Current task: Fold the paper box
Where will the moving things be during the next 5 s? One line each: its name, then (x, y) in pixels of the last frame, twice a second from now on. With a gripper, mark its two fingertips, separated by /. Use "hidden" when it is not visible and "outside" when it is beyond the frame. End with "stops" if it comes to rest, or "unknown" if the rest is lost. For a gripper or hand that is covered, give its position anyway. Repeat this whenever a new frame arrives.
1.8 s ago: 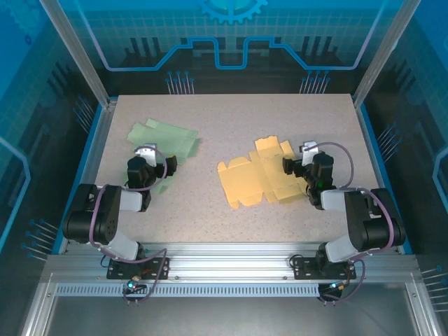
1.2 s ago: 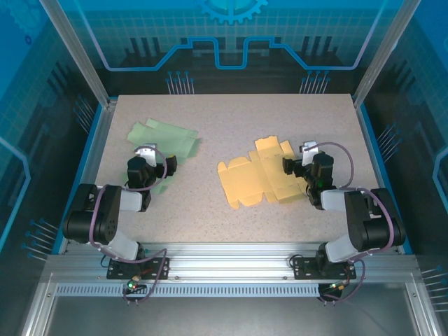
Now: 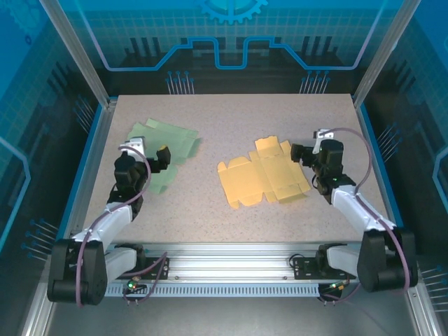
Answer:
yellow paper box: (262, 174) (262, 174) (262, 174) (262, 174) (262, 174) (251, 166) (249, 164) (244, 162) (238, 161) (232, 160) (230, 160)
robot's left gripper: (138, 144)/(163, 144) (177, 146)/(198, 151) (186, 145)/(206, 147) (188, 144)/(207, 146) (188, 144)/(207, 145) (189, 142)/(208, 144) (204, 120)/(222, 127) (207, 124)/(222, 133) (205, 108)/(216, 126) (215, 115)/(219, 134) (214, 107)/(218, 128)
robot's right gripper: (300, 143)/(324, 146) (300, 175)/(318, 190) (295, 196)/(305, 210) (293, 197)/(301, 207) (290, 196)/(300, 205) (281, 174)/(290, 183) (280, 174)/(280, 174) (280, 160)/(280, 160) (271, 154)/(272, 154) (265, 150)/(266, 150) (263, 152)/(264, 152)

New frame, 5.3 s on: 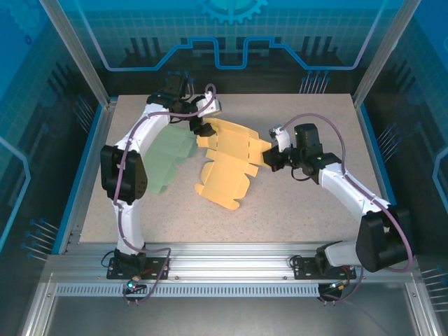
yellow paper box: (230, 160) (233, 160) (242, 165) (250, 158) (254, 160) (256, 165) (258, 171) (255, 174) (257, 176) stops
robot's left gripper: (216, 108)/(218, 127) (219, 122)/(219, 122) (227, 137)/(228, 138) (236, 123)/(237, 124) (237, 128)/(237, 128) (235, 131)/(236, 131) (241, 144)/(241, 144) (235, 148)/(235, 148) stops
robot's right gripper: (262, 152)/(263, 152) (265, 151)/(266, 150) (277, 154)/(288, 155) (279, 129)/(293, 135) (268, 128)/(280, 135) (263, 134)/(270, 140) (272, 144)/(280, 150) (283, 166)/(295, 172) (285, 176)/(294, 181) (284, 172)/(294, 176) (282, 165)/(285, 166)

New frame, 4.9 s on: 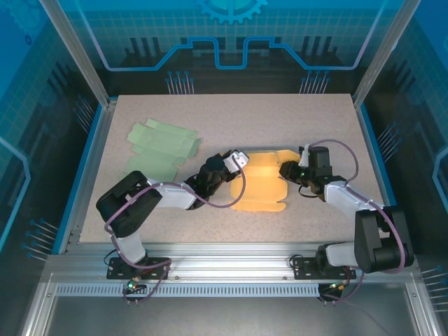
yellow paper box: (259, 178) (257, 181) (255, 186) (254, 186) (254, 182) (252, 181) stops
robot's right gripper: (282, 166)/(286, 168) (279, 168)/(281, 170) (285, 172)/(292, 176) (312, 166)/(319, 172) (301, 161)/(307, 166) (287, 163)/(294, 167) (279, 167)/(286, 170) (273, 170)/(282, 173) (271, 169)/(282, 171) (269, 168)/(279, 170) (269, 163)/(276, 163)

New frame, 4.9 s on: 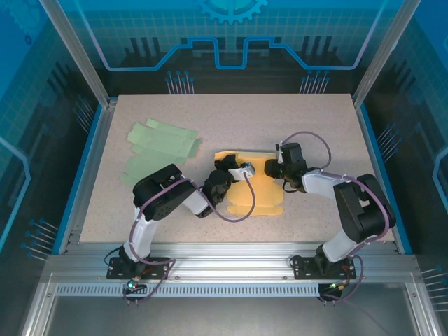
yellow paper box: (251, 181) (247, 178) (252, 186) (255, 195) (257, 192) (258, 194) (255, 188) (251, 187) (250, 186) (250, 189) (250, 190)
robot's left gripper: (237, 153)/(237, 153) (232, 144)/(239, 150) (210, 133)/(235, 146) (200, 140)/(225, 147) (194, 149)/(218, 154) (195, 169)/(216, 172) (207, 180)/(224, 180) (220, 177)/(234, 176) (230, 170)/(239, 170) (239, 167)/(248, 168) (224, 155)/(235, 160)
robot's right gripper: (269, 163)/(277, 164) (271, 163)/(275, 163) (274, 171)/(276, 171) (278, 181)/(279, 181) (278, 180)/(280, 180) (281, 178)/(283, 178) (283, 170)/(284, 170) (278, 168)/(280, 169) (278, 167)/(279, 168) (278, 170)/(280, 171) (278, 172)/(280, 172)

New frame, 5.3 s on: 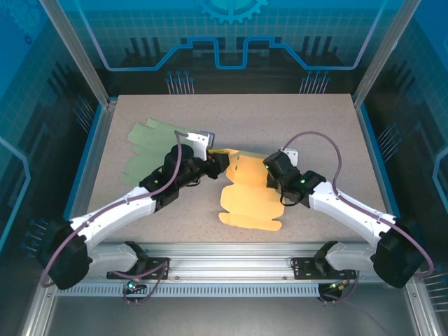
robot's left gripper: (223, 149)/(230, 152) (232, 153)/(233, 153) (237, 157)/(239, 158) (191, 140)/(197, 141) (204, 151)/(209, 152) (217, 158)/(220, 159) (225, 163)/(228, 164) (222, 164)/(227, 166) (226, 168)/(232, 173) (226, 163)/(233, 169) (225, 156)/(231, 160)
robot's right gripper: (278, 171)/(280, 171) (277, 171)/(279, 171) (277, 170)/(278, 171) (276, 170)/(277, 170) (274, 170)/(276, 170) (274, 171)/(275, 171) (272, 172)/(274, 173) (272, 172)/(274, 173) (270, 171)/(271, 171) stops

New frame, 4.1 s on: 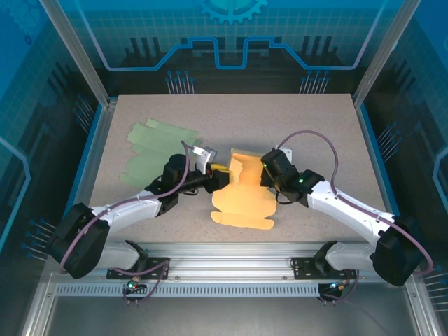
yellow paper box: (245, 189) (243, 188) (241, 186) (238, 185) (231, 186) (229, 189) (227, 190) (230, 191) (237, 193) (244, 192) (246, 188)
robot's left gripper: (227, 166)/(233, 171) (226, 162)/(233, 168) (226, 154)/(231, 157) (224, 149)/(226, 150) (215, 146)/(221, 148) (218, 147)/(226, 150) (214, 148)/(216, 149) (212, 151)/(229, 156) (193, 148)/(218, 151) (181, 154)/(206, 154) (180, 155)/(205, 155)
robot's right gripper: (269, 169)/(271, 170) (268, 169)/(270, 170) (267, 170)/(269, 170) (263, 168)/(265, 169) (253, 167)/(255, 168) (254, 170)/(256, 170) (252, 172)/(254, 173) (251, 172)/(253, 173) (250, 177)/(251, 177) (254, 177)/(255, 176) (260, 176)/(261, 176)

